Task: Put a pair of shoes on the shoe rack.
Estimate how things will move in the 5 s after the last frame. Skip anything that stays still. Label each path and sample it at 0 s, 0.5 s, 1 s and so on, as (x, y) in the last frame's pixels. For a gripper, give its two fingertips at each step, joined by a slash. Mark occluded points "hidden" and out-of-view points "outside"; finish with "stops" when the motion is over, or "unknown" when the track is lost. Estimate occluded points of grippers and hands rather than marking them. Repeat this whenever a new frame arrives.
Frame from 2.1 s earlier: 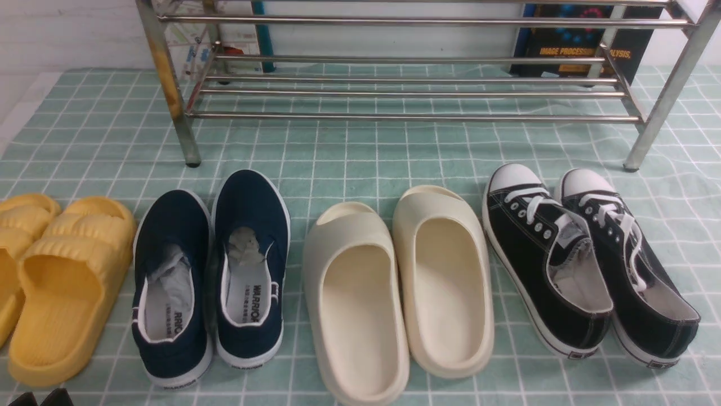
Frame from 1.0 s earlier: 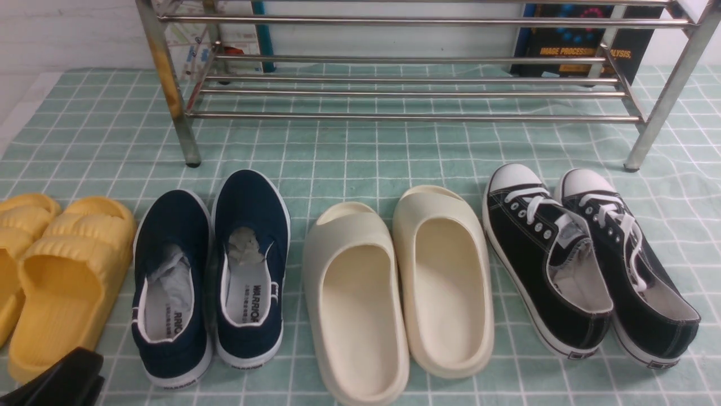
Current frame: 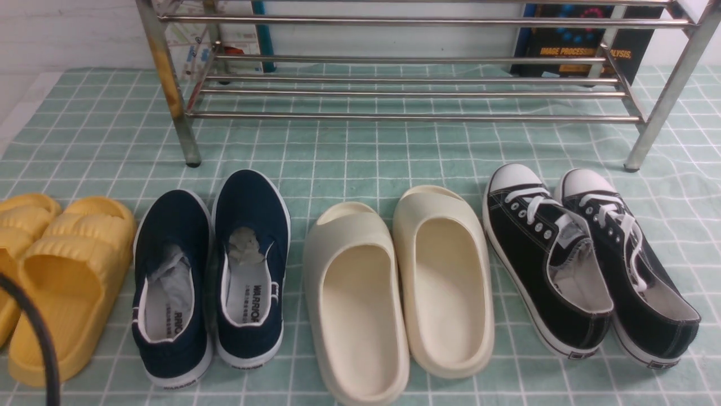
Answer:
navy slip-on shoe: (172, 288) (172, 288) (172, 288) (173, 287) (181, 264) (212, 163) (225, 118) (238, 101) (252, 108) stops
robot's left gripper: outside outside/(10, 349) (123, 330)/(177, 316) (133, 325)/(175, 315) (143, 304)/(146, 303) (185, 165)/(188, 165) (205, 113)/(207, 112) (223, 106)/(225, 106) (237, 111)/(239, 110) (232, 112)/(240, 110) (220, 115)/(250, 106)

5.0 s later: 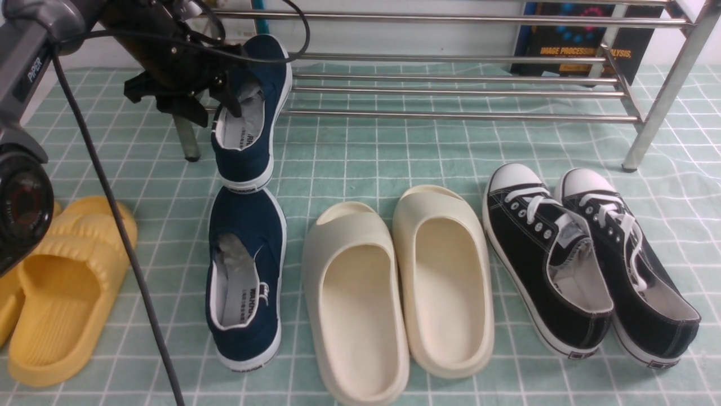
navy slip-on shoe: (251, 113) (251, 113) (251, 113) (251, 113) (256, 100) (263, 77) stops
robot's left gripper: (220, 115)/(250, 106) (191, 64)/(211, 61) (223, 148)/(223, 148) (250, 185)/(250, 185) (239, 154)/(239, 154) (256, 139)/(256, 139) (269, 113)/(269, 113) (264, 120)/(272, 119) (231, 78)/(259, 76) (184, 67)/(221, 64) (175, 280)/(209, 275)

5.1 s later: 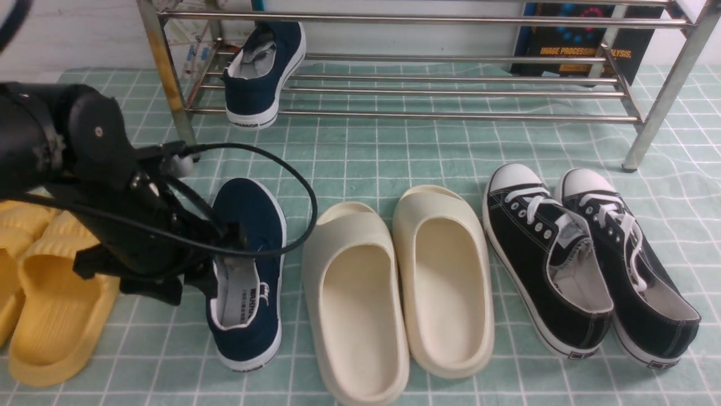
navy slip-on shoe: (246, 274) (246, 270) (280, 164) (308, 113) (328, 89) (329, 90) (331, 90) (331, 90) (331, 90) (331, 90) (329, 84)
robot's left gripper: (186, 292)/(219, 287) (219, 325)/(235, 322) (254, 181)/(255, 181) (314, 134)/(315, 134) (318, 112)/(318, 112) (318, 100)/(321, 100) (311, 87)/(332, 82) (304, 32)/(309, 31) (355, 67)/(355, 67) (348, 143)/(348, 143) (352, 143)/(352, 143)

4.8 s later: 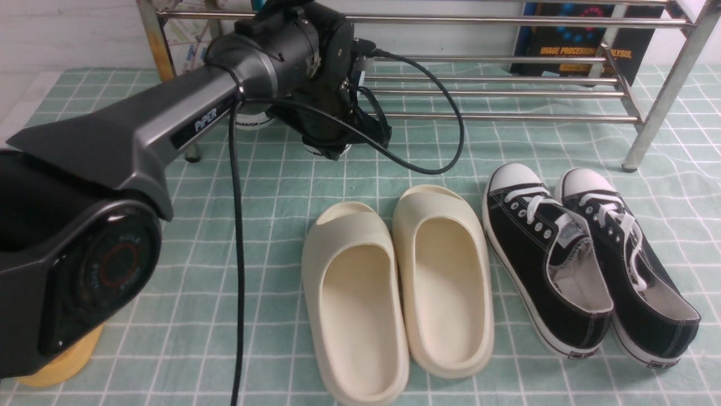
navy slip-on shoe: (331, 90) (327, 76) stops
robot's left gripper: (349, 151)/(349, 151) (335, 119)/(335, 119) (342, 117)/(343, 117) (332, 113)/(346, 114) outside outside outside outside outside (36, 395)/(36, 395) outside

